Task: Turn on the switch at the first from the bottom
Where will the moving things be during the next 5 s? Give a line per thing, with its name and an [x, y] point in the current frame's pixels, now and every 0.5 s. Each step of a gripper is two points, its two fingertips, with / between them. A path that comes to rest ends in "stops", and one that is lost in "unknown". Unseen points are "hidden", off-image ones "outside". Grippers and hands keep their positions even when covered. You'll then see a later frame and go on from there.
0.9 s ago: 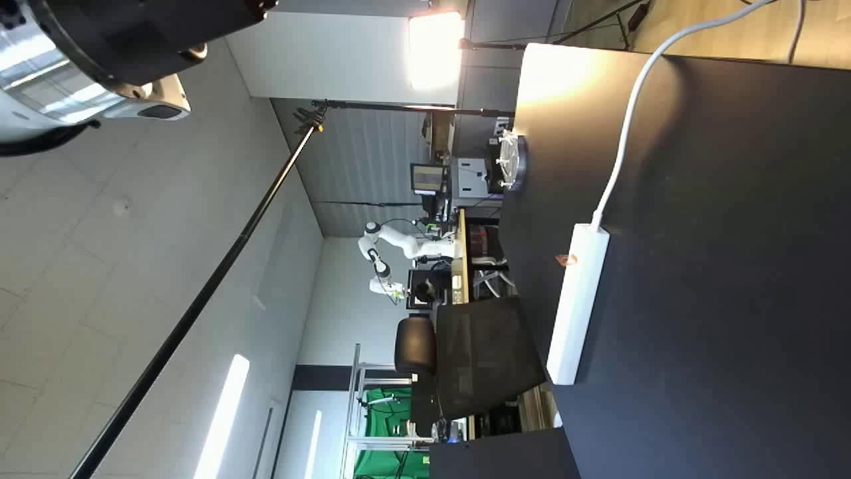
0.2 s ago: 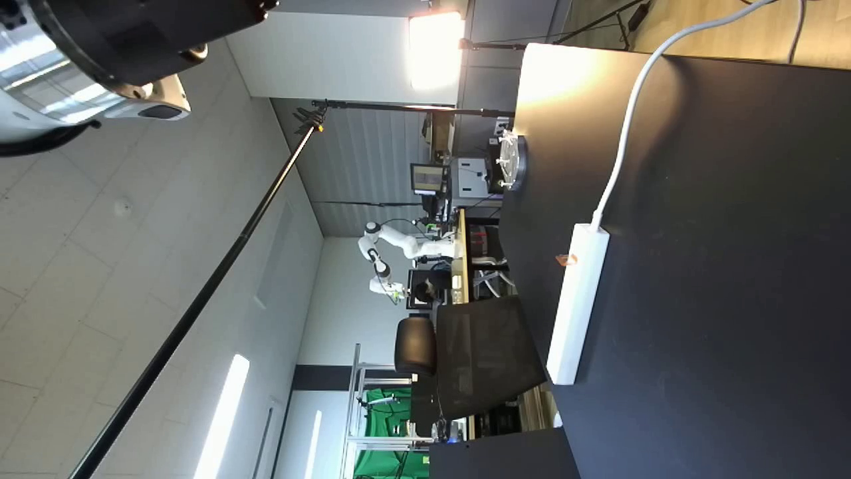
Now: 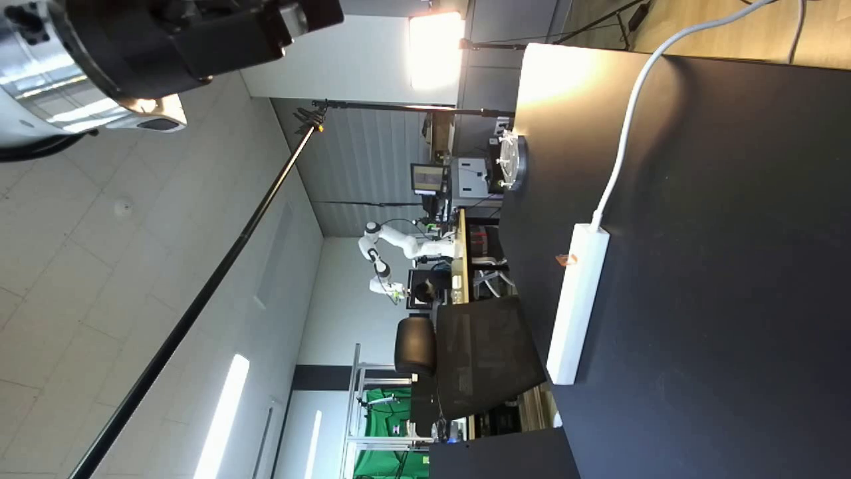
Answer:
black robot gripper: [340, 8]/[304, 16] [374, 102]/[353, 96] [404, 153]/[388, 152] [408, 160]/[393, 159] [411, 166]/[398, 166] [454, 205]/[441, 205] [520, 233]/[513, 225] [558, 238]/[556, 234] [570, 243]/[569, 239] [578, 250]/[577, 246] [580, 252]/[578, 248]

